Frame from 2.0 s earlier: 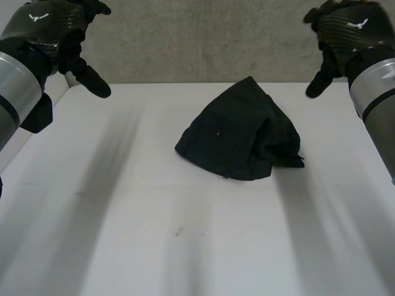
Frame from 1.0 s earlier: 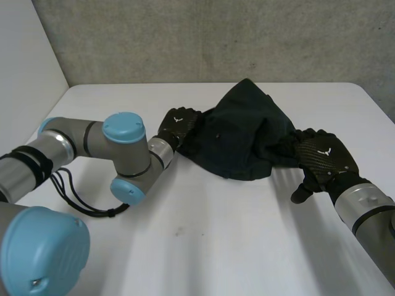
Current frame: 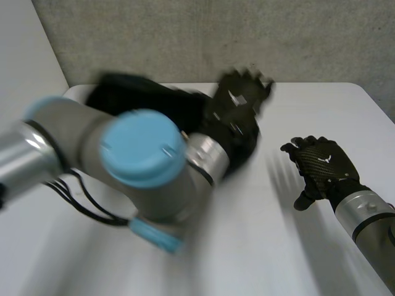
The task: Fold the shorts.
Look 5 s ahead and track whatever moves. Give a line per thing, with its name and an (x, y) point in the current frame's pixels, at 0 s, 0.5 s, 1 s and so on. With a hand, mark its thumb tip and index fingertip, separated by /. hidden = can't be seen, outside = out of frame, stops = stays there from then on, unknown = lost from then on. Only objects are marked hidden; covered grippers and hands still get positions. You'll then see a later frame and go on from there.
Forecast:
dark shorts: (173, 126) (205, 192) (206, 189) (214, 180) (222, 171) (219, 145) (201, 110) (202, 159) (202, 188) (201, 185) (197, 178)
left robot hand: (254, 129)/(271, 83) (208, 162)/(230, 109) (129, 166)/(145, 114) (128, 173)/(141, 127) (126, 179)/(136, 140) (111, 142)/(119, 109) (86, 65)/(94, 39) (109, 134)/(119, 108) (122, 172)/(133, 147) (119, 168)/(128, 146) (111, 185)/(122, 161)
right robot hand: (299, 207)/(283, 148) (299, 203)/(284, 153) (289, 205)/(277, 168) (276, 208)/(264, 173) (263, 211)/(252, 179) (271, 168)/(258, 138) (300, 82)/(283, 54) (280, 137)/(265, 113) (268, 169)/(253, 147) (268, 170)/(253, 149) (272, 182)/(257, 160)

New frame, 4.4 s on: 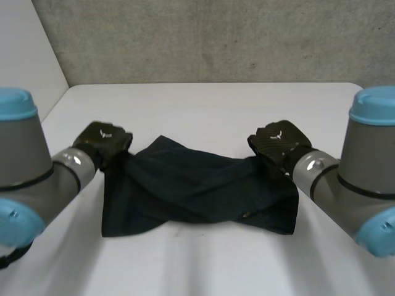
dark shorts: (201, 187) (198, 179) (194, 171) (193, 180) (191, 205) (190, 209) (188, 211) (188, 211) (193, 212) stops
left robot hand: (121, 165)/(130, 142) (113, 182)/(123, 158) (105, 199)/(116, 174) (95, 232)/(108, 207) (112, 181)/(131, 139) (124, 158)/(135, 128) (115, 182)/(126, 161) (96, 222)/(114, 168) (120, 273)/(132, 244) (113, 270)/(123, 240) (111, 270)/(122, 243)
right robot hand: (267, 168)/(252, 146) (271, 179)/(256, 158) (276, 191)/(260, 170) (286, 219)/(271, 198) (289, 240)/(274, 217) (286, 240)/(270, 217) (285, 239)/(268, 217) (288, 222)/(271, 194) (294, 212)/(281, 180) (281, 249)/(261, 218) (284, 257)/(266, 230)

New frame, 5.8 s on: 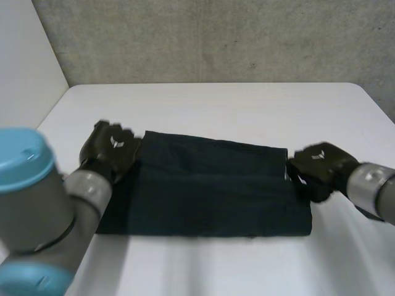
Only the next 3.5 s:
dark shorts: (205, 187) (201, 171) (201, 172) (206, 169) (213, 167) (215, 170) (220, 175) (225, 181)
left robot hand: (128, 168)/(139, 143) (147, 134)/(152, 115) (148, 134)/(156, 100) (138, 171)/(147, 125) (132, 181)/(141, 130) (128, 180)/(137, 129) (127, 181)/(135, 128) (126, 182)/(134, 128)
right robot hand: (304, 191)/(289, 166) (288, 149)/(278, 122) (269, 155)/(264, 125) (272, 156)/(268, 138) (291, 158)/(282, 135) (291, 167)/(273, 134) (278, 166)/(260, 133) (265, 165)/(247, 132)

